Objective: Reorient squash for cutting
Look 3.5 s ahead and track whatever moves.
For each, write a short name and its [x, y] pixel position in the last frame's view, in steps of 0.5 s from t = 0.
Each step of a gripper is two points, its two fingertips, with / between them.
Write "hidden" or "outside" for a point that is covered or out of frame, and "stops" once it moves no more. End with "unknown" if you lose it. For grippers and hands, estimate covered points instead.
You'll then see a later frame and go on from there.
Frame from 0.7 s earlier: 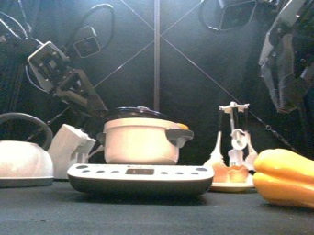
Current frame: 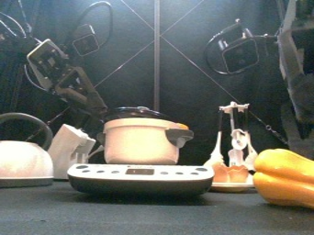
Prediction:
yellow bell pepper: [287, 179] [285, 179] [279, 179] [266, 167] [257, 155] [261, 166] [272, 176] [273, 179]
robot's left gripper: [104, 107]/[96, 95] [102, 110]/[93, 98] [101, 111]/[92, 100] stops
robot's right gripper: [302, 114]/[300, 151] [291, 152]/[291, 169] [287, 163]/[284, 174] [277, 150]/[269, 152] [291, 149]/[272, 142] [304, 164]/[276, 146] outside/[279, 150] outside/[269, 135]

